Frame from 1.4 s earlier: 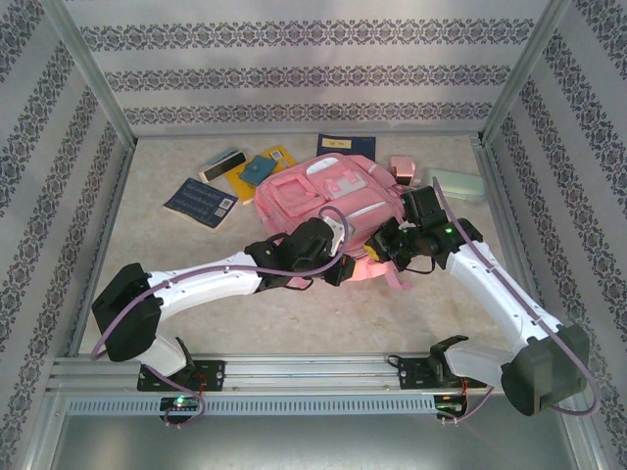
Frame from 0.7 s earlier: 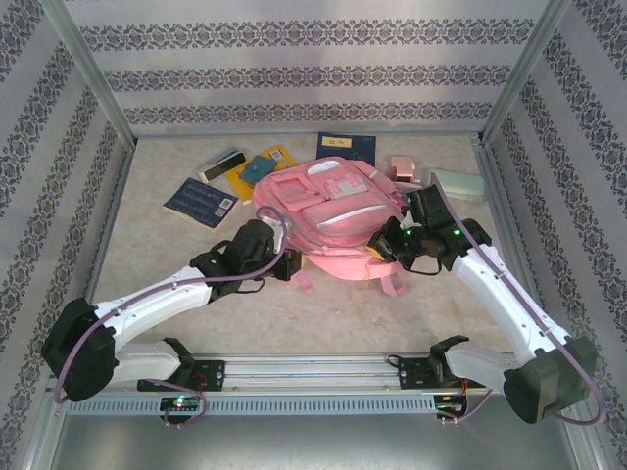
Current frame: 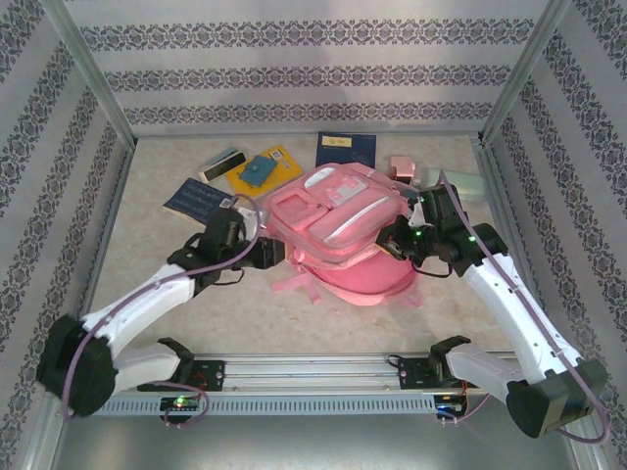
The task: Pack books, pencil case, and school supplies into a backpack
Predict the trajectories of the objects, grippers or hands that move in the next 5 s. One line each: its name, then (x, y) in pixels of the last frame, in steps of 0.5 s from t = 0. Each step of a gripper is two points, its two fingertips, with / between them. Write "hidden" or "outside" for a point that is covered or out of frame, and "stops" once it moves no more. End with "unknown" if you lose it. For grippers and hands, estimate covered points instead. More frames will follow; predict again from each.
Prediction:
pink backpack: (340, 231) (340, 236) (340, 241) (334, 247) (316, 254) (305, 258) stops
small teal book: (414, 201) (414, 201) (414, 201) (413, 201) (410, 203) (408, 205) (408, 206) (408, 206) (409, 211) (422, 249) (423, 252)
robot's left gripper: (273, 239)/(281, 237) (228, 210)/(242, 205) (228, 213)/(245, 208) (278, 198)/(290, 195) (260, 238)/(270, 236) (218, 257)/(230, 252) (226, 215)/(241, 209) (249, 214)/(267, 212) (258, 212)/(276, 209) (265, 212)/(283, 209) (271, 218)/(287, 215)
robot's right gripper: (375, 242)/(376, 243) (346, 230)/(347, 231) (378, 278)/(379, 278) (395, 286)/(396, 287) (392, 281)/(397, 283) (372, 257)/(391, 264) (389, 191)/(414, 202) (392, 181)/(412, 192) (382, 195)/(399, 205) (396, 238)/(412, 252) (414, 196)/(437, 211)

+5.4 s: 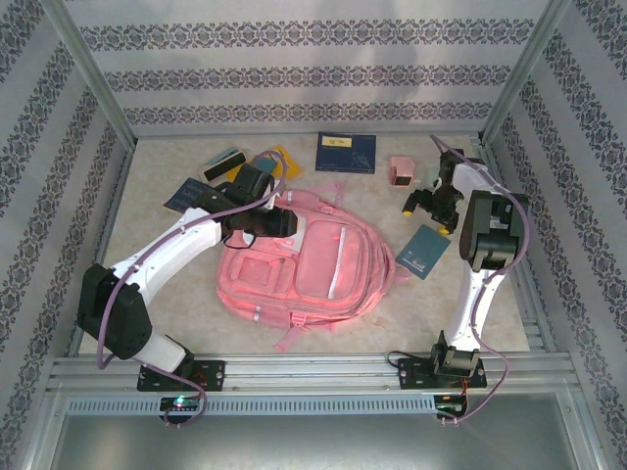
pink backpack: (305, 258) (305, 258) (295, 259) (290, 259) (288, 259) stops
small teal book: (423, 252) (419, 264) (406, 283) (400, 288) (396, 290) (388, 289) (385, 289) (386, 286) (379, 249) (351, 210) (340, 202)
robot's left gripper: (271, 218)/(287, 215) (272, 219)/(289, 216) (275, 218)/(290, 216) (323, 243)/(325, 243) (320, 258)/(321, 258) (318, 257)/(319, 257) (317, 256)/(317, 256) (308, 252)/(308, 252) (297, 225)/(315, 219) (304, 211)/(316, 195) (322, 195)/(322, 178)
robot's right gripper: (409, 217)/(437, 231) (410, 235)/(437, 252) (407, 257)/(429, 279) (403, 268)/(425, 289) (399, 271)/(422, 289) (388, 270)/(411, 289) (381, 274)/(398, 289) (391, 279)/(395, 283) (387, 235)/(392, 238) (354, 196)/(356, 200) (348, 197)/(350, 201)

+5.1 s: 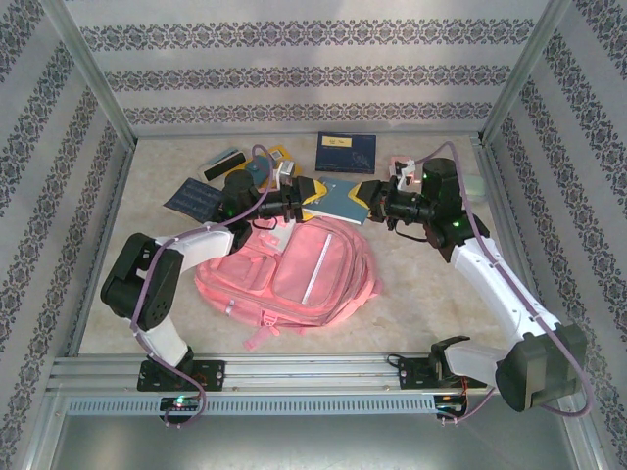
pink backpack: (284, 259) (284, 259) (284, 259) (284, 259) (284, 259) (284, 259) (281, 258) (273, 253) stops
small teal book: (338, 201) (340, 203) (340, 204) (391, 234) (404, 251) (408, 257) (402, 255) (385, 242) (396, 227) (391, 242) (388, 246)
robot's left gripper: (323, 192)/(322, 176) (324, 182)/(323, 180) (323, 184)/(323, 181) (325, 209)/(335, 202) (343, 255)/(359, 254) (349, 266)/(364, 268) (353, 266)/(353, 266) (336, 233)/(336, 233) (331, 240)/(331, 240) (338, 255)/(339, 255) (336, 257)/(341, 257)
robot's right gripper: (348, 195)/(350, 199) (351, 198)/(353, 207) (347, 202)/(348, 206) (394, 230)/(397, 234) (408, 250)/(412, 254) (410, 255)/(414, 259) (411, 254)/(415, 258) (384, 239)/(388, 242) (395, 224)/(399, 227) (391, 238)/(395, 241) (389, 242)/(393, 245)

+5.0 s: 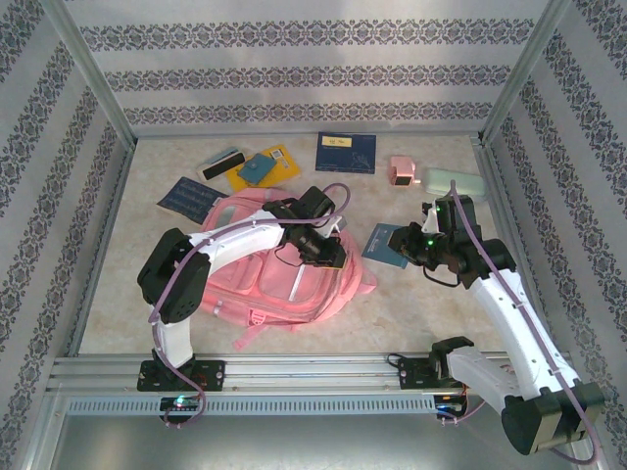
pink backpack: (275, 257) (275, 257) (275, 256) (273, 255) (273, 254) (273, 254) (289, 252) (303, 250) (308, 249) (301, 249) (290, 251)
small teal book: (388, 246) (387, 250) (383, 248) (377, 243) (368, 242) (344, 258) (331, 251) hidden hidden hidden hidden
robot's left gripper: (336, 257)/(341, 256) (334, 258)/(344, 257) (334, 259)/(345, 259) (337, 259)/(337, 259) (310, 206)/(310, 206) (285, 195)/(285, 194) (305, 190)/(305, 190) (328, 177)/(328, 177) (331, 173)/(331, 173) (320, 178)/(320, 178) (316, 195)/(316, 195)
robot's right gripper: (389, 243)/(393, 245) (388, 246)/(392, 249) (388, 248)/(392, 251) (388, 249)/(392, 252) (368, 235)/(371, 237) (344, 256)/(347, 257) (318, 241)/(321, 243) (286, 249)/(289, 252) (277, 238)/(291, 250) (312, 219)/(326, 230) (366, 201)/(382, 214)

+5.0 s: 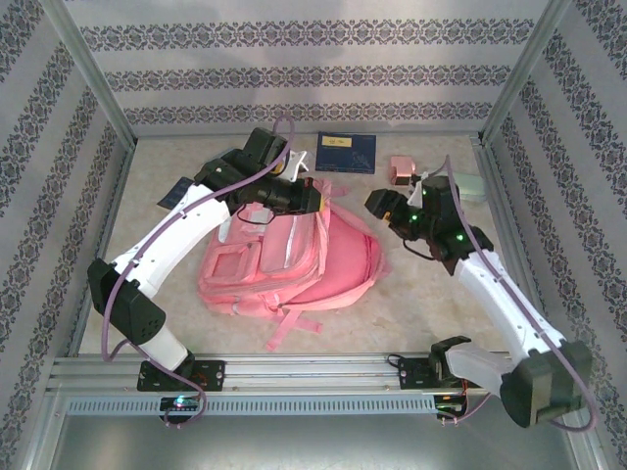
pink backpack: (290, 251) (286, 253) (282, 253) (282, 253) (281, 253) (276, 254) (274, 255) stops
pink box-shaped pencil sharpener: (403, 170) (403, 170) (403, 170) (403, 170) (403, 171) (403, 171) (398, 166) (410, 197) (394, 229) (354, 244) (325, 255)
robot's left gripper: (316, 195)/(316, 195) (310, 203)/(310, 203) (308, 204)/(308, 204) (309, 207)/(310, 207) (309, 208)/(310, 207) (300, 209)/(300, 209) (297, 209)/(297, 209) (296, 209)/(296, 208) (299, 208)/(300, 208) stops
robot's right gripper: (366, 202)/(381, 215) (396, 172)/(420, 185) (384, 152)/(415, 160) (389, 169)/(418, 176) (394, 173)/(414, 176) (396, 175)/(416, 176) (385, 164)/(406, 163) (399, 187)/(425, 183) (394, 246)/(419, 249) (355, 253)/(374, 252) (318, 277)/(337, 269)

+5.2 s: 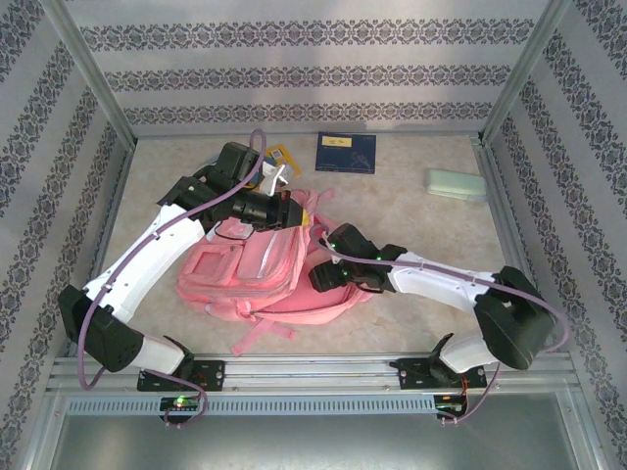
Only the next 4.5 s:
pink backpack: (272, 259) (272, 259) (277, 250) (281, 245) stops
robot's left gripper: (302, 210)/(302, 210) (300, 207)/(301, 207) (284, 176)/(285, 175) (286, 165)/(286, 165) (282, 171)/(282, 171) (295, 190)/(295, 190) (320, 189)/(321, 189) (315, 190)/(315, 190) (307, 193)/(308, 193) (307, 193)/(307, 192)
robot's right gripper: (314, 279)/(337, 269) (310, 274)/(329, 265) (281, 264)/(297, 255) (249, 253)/(273, 239) (272, 240)/(295, 227) (340, 224)/(360, 219) (405, 185)/(406, 185) (450, 148)/(451, 149) (453, 172)/(454, 172) (447, 183)/(447, 183)

